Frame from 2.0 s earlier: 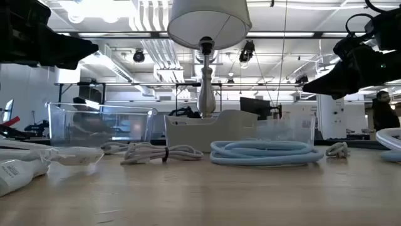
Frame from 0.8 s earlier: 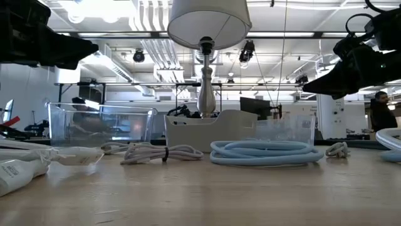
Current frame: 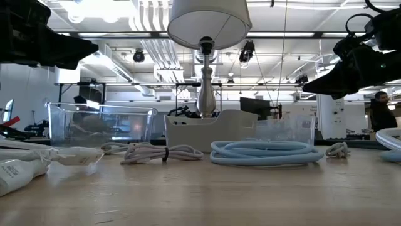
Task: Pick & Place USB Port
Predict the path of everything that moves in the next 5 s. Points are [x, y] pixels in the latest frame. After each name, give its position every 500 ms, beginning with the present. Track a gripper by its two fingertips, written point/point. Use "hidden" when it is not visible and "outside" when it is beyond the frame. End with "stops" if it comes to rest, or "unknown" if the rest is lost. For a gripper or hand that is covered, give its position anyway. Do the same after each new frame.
robot's left gripper: [95, 54]/[89, 51] [95, 54]/[89, 52] [95, 54]/[89, 51] [95, 54]/[89, 51] [95, 54]/[89, 51] [95, 54]/[89, 51] [95, 54]/[89, 51] [95, 54]/[89, 52] [96, 47]/[90, 44] [100, 47]/[95, 42] [101, 50]/[94, 43]
robot's right gripper: [304, 89]/[303, 90] [304, 89]/[303, 90] [304, 89]/[303, 90] [304, 89]/[303, 90] [304, 89]/[303, 90] [304, 89]/[303, 90] [304, 89]/[303, 90] [304, 89]/[303, 90] [303, 86]/[303, 88] [300, 45]/[300, 48] [303, 24]/[304, 26]

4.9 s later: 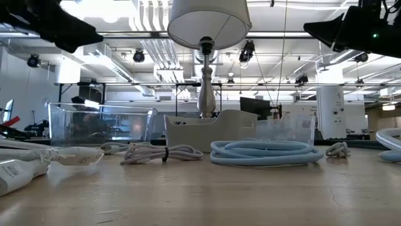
light blue coiled cable: hidden hidden hidden hidden hidden hidden [70, 87] [82, 94] [95, 101] [104, 110] [98, 119]
white braided HDMI cable: [30, 163] [30, 163] [30, 163] [30, 163] [48, 166] [66, 169] [85, 172] stops
robot's left gripper: [104, 46]/[97, 40] [65, 82]/[53, 76] outside outside outside [3, 120]/[2, 120] [90, 62]/[90, 63] [113, 28]/[113, 29] [98, 59]/[99, 60] [97, 87]/[98, 88] [92, 97]/[92, 97]
robot's right gripper: [302, 28]/[303, 30] [287, 27]/[288, 31] [263, 38]/[266, 40] [252, 34]/[255, 36] [243, 40]/[246, 41] [237, 45]/[240, 45] [237, 46]/[240, 46] [236, 50]/[239, 51] [235, 52]/[239, 54] stops

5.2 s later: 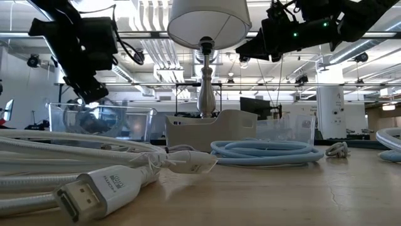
light blue coiled cable: [95, 122] [90, 131] stops
light blue coiled cable: [266, 153] [266, 153] [266, 153] [266, 153] [266, 153] [266, 153] [266, 153] [266, 153] [266, 153] [270, 147] [276, 114]
robot's left gripper: [90, 96]/[92, 98] [91, 92]/[96, 100] [112, 76]/[117, 81] [137, 74]/[141, 73] [144, 71]/[147, 69] [144, 79]/[146, 76] [145, 79]/[147, 77] [145, 79]/[147, 77] [145, 80]/[147, 77] stops
robot's right gripper: [235, 52]/[239, 55] [235, 52]/[239, 55] [236, 54]/[239, 57] [236, 53]/[236, 58] [245, 66]/[243, 73] [259, 64]/[252, 73] [269, 89]/[266, 96] [263, 125]/[262, 130] [265, 148]/[264, 149] [265, 155]/[265, 155] [263, 128]/[262, 129]

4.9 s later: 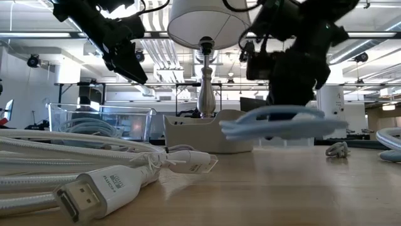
light blue coiled cable: [282, 124] [254, 71] [219, 71] [212, 68] [205, 65] [200, 69] [195, 81] [190, 88] [175, 71] [152, 75] [128, 84]
robot's left gripper: [143, 82]/[145, 80] [147, 79]/[148, 71] [162, 66]/[164, 55] [186, 64]/[187, 49] [187, 63]/[188, 48] [187, 61]/[187, 51] [185, 62]/[186, 59] [182, 70]/[182, 68] [168, 49]/[168, 47] [134, 57]/[135, 56] [116, 54]/[117, 53]
robot's right gripper: [266, 136]/[266, 137] [241, 90]/[241, 92] [218, 70]/[219, 70] [212, 66]/[212, 66] [206, 61]/[207, 60] [200, 55]/[201, 54] [199, 54]/[201, 53] [198, 42]/[200, 41] [201, 42]/[203, 41] stops

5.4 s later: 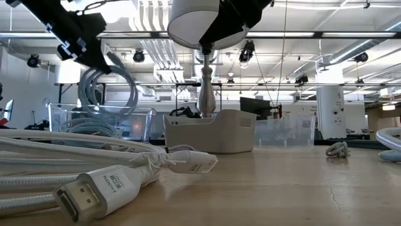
light blue coiled cable: [108, 91] [110, 101] [112, 110] [114, 113] [116, 114] [116, 119] [114, 122] [112, 126] stops
robot's left gripper: [107, 71]/[108, 70] [108, 81]/[110, 80] [112, 94]/[113, 93] [121, 89]/[122, 88] [117, 100]/[119, 99] [109, 102]/[113, 103] [101, 104]/[104, 107] [102, 92]/[105, 94] [114, 86]/[117, 85] [131, 75]/[133, 71] [131, 75]/[133, 70]
robot's right gripper: [202, 43]/[203, 42] [202, 43]/[203, 42] [202, 44]/[202, 42] [202, 44]/[202, 43] [202, 44]/[202, 43] [201, 44]/[203, 44] [203, 49]/[205, 50] [213, 59]/[216, 61] [239, 76]/[241, 79] [275, 92]/[278, 95] [325, 122]/[328, 121]

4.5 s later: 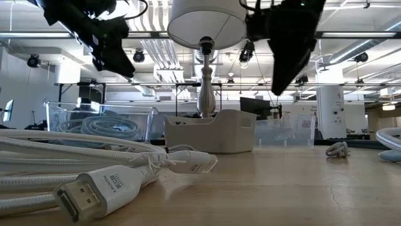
light blue coiled cable: [392, 156] [392, 156] [392, 156] [392, 156] [392, 156] [390, 156] [382, 155] [375, 155] [368, 140] [343, 107] [308, 84]
white braided coiled cable: [390, 139] [390, 139] [390, 139] [390, 139] [390, 139] [388, 140] [386, 147] [385, 155] [385, 158] stops
thin grey bundled cable: [337, 150] [337, 150] [337, 150] [337, 150] [337, 150] [336, 150] [330, 149] [323, 149] [319, 149] stops
robot's left gripper: [131, 75]/[133, 71] [131, 75]/[133, 70] [132, 75]/[133, 70] [132, 75]/[133, 70] [132, 75]/[133, 70] [135, 72]/[137, 67] [136, 70]/[138, 65] [136, 70]/[138, 65] [137, 70]/[139, 65] [137, 70]/[138, 65] [144, 67]/[143, 61]
robot's right gripper: [275, 92]/[278, 95] [325, 122]/[328, 121] [391, 141]/[398, 139] outside outside outside [395, 168]/outside [388, 168]/[395, 167] [377, 148]/[379, 148] [331, 101]/[332, 103] [287, 65]/[288, 68]

